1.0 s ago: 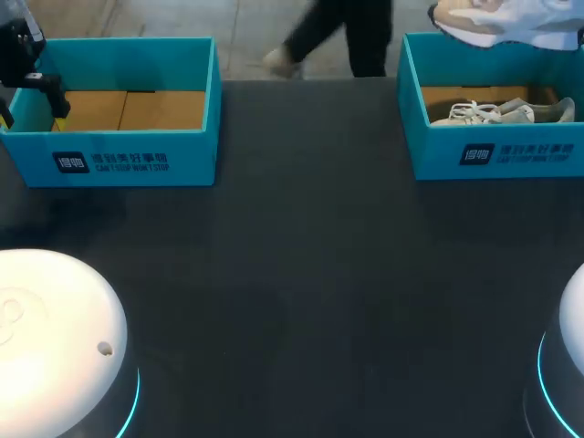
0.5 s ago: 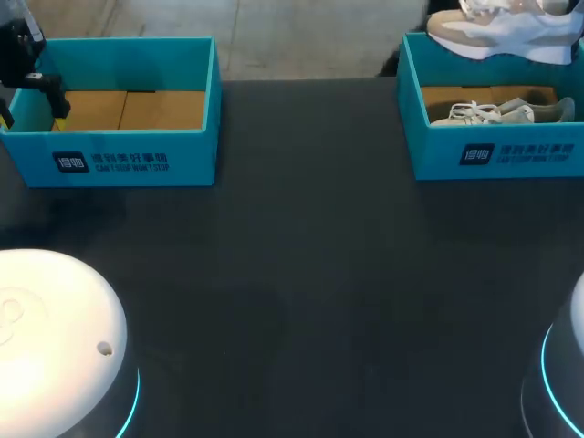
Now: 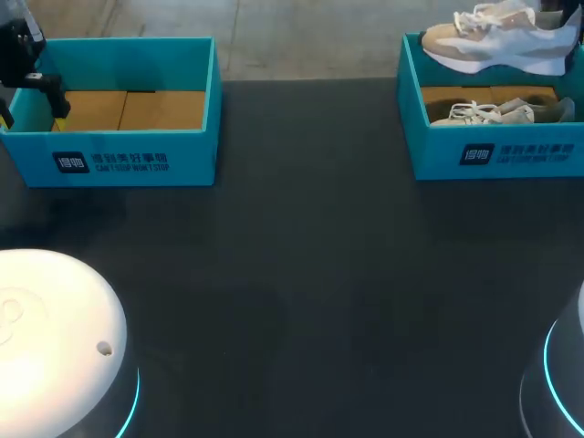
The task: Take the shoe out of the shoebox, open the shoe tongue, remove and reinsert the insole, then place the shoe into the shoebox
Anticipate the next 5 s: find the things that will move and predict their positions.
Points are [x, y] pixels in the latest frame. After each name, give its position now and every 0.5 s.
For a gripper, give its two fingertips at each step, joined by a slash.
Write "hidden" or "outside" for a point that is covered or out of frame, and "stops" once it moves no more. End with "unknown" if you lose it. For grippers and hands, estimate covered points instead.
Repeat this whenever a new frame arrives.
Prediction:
white and beige sneaker: [504, 39] [504, 47] [504, 54] [505, 55] [505, 57] [503, 63] [503, 64] [505, 67] [501, 73] [497, 78] [494, 84]
robot's right gripper: [572, 45]/[580, 44] [569, 54]/[577, 53] [572, 53]/[579, 52] [575, 53]/[582, 52] [574, 54]/[581, 53] [572, 63]/[579, 62] [571, 61]/[578, 60] [571, 65]/[578, 64] [567, 73]/[574, 72] [563, 79]/[570, 78] [559, 86]/[565, 86]

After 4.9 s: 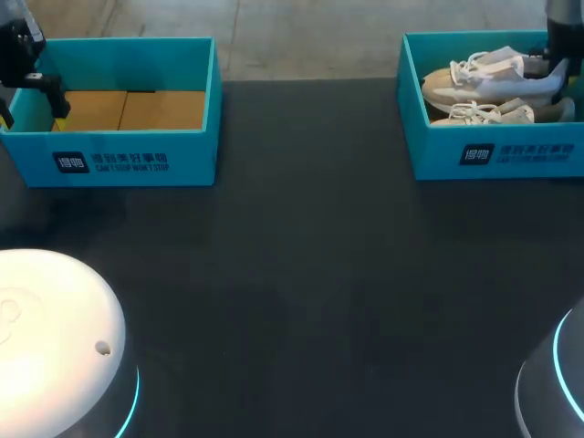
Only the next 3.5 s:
robot's right gripper: [559, 84]/[565, 84] [554, 91]/[561, 90] [550, 94]/[557, 93] [546, 94]/[559, 93] [545, 88]/[562, 86] [537, 80]/[569, 77] [531, 61]/[574, 57] [528, 45]/[574, 44]

